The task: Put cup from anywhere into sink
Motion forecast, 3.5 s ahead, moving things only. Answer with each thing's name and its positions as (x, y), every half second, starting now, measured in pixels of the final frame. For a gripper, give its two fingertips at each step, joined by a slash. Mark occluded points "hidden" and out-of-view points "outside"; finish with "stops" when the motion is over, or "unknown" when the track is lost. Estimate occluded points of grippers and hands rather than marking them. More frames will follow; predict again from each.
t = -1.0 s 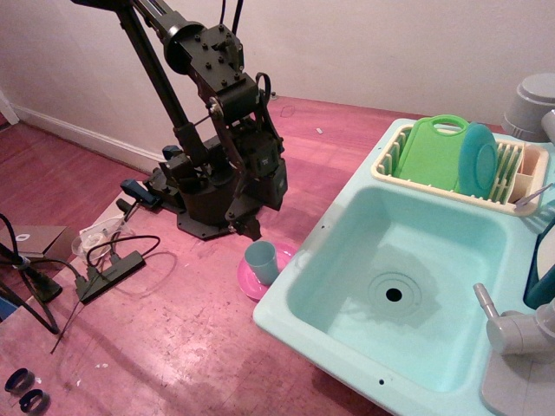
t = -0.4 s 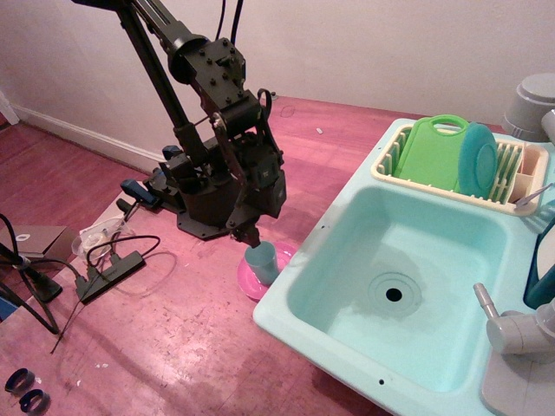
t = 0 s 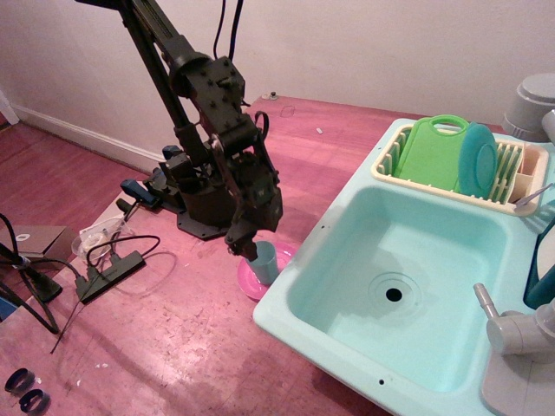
teal plastic cup: (262, 263) (262, 265) (263, 268) (267, 264) (290, 230) (340, 208) (381, 273) (378, 272)
black robot gripper: (251, 258)/(270, 226) (255, 267)/(274, 236) (261, 274)/(278, 246) (268, 271)/(280, 251) (288, 232)/(298, 217) (337, 203)/(348, 188) (381, 272)/(391, 255) (366, 276)/(387, 237)

